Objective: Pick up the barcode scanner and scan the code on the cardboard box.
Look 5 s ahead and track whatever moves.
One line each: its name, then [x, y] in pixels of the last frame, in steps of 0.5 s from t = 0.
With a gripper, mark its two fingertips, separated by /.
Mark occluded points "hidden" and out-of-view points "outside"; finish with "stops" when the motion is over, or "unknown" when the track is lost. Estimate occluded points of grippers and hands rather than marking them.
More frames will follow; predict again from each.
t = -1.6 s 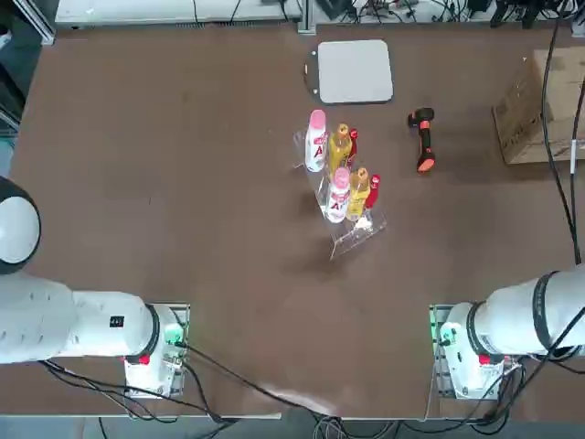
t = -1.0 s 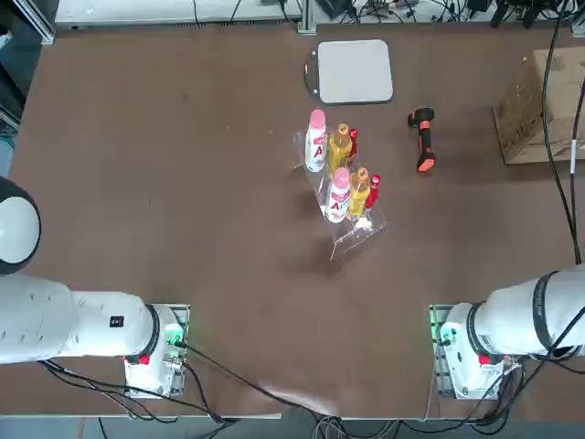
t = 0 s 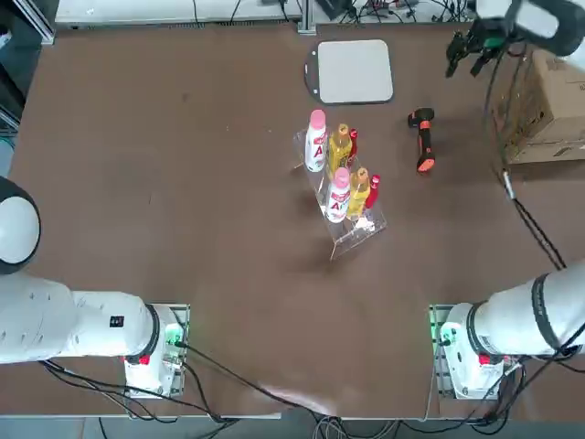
black and orange barcode scanner: [423, 139] [423, 139] [423, 139] [423, 139] [423, 138] [423, 137] [434, 114] [479, 100] [524, 86] [569, 72] [569, 71]
black two-finger gripper: [449, 76]/[473, 74] [437, 97]/[460, 95] [424, 117]/[447, 116] [412, 138]/[433, 136] [414, 138]/[431, 136] [415, 138]/[429, 135] [425, 116]/[440, 113] [469, 102]/[486, 99] [513, 88]/[532, 85] [558, 74]/[578, 71] [558, 74]/[578, 70]

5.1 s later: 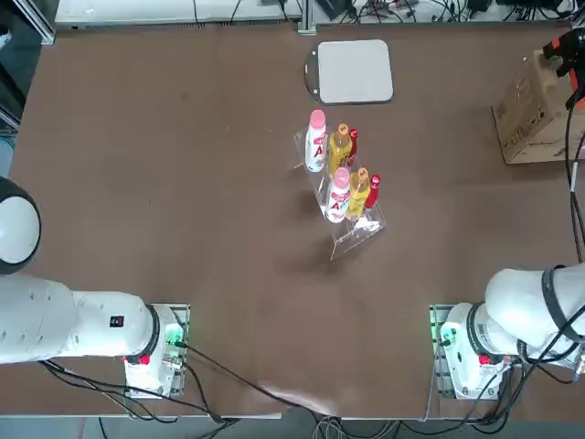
black and orange barcode scanner: [572, 72] [574, 76] [575, 77] [576, 78] [572, 75] [519, 64] [463, 76] [435, 106] [422, 127] [419, 131] [419, 131]
black two-finger gripper: [559, 75]/[580, 71] [561, 79]/[581, 75] [562, 79]/[583, 76] [564, 80]/[583, 77] [559, 78]/[580, 74] [507, 66]/[526, 64] [452, 77]/[469, 75] [426, 108]/[441, 106] [415, 129]/[428, 126] [410, 133]/[426, 131] [414, 121]/[436, 119]

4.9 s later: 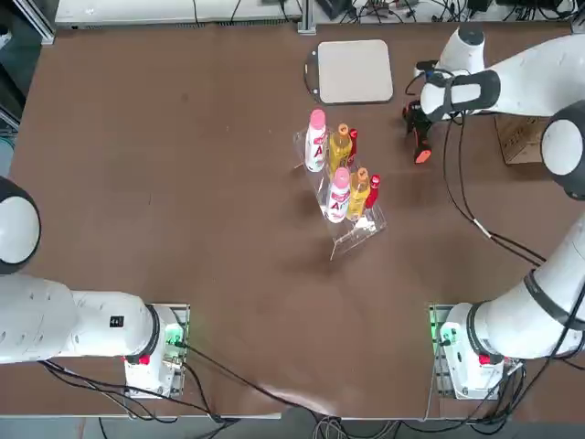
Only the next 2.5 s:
black two-finger gripper: [408, 133]/[429, 130] [432, 87]/[457, 85] [450, 53]/[478, 52] outside outside outside

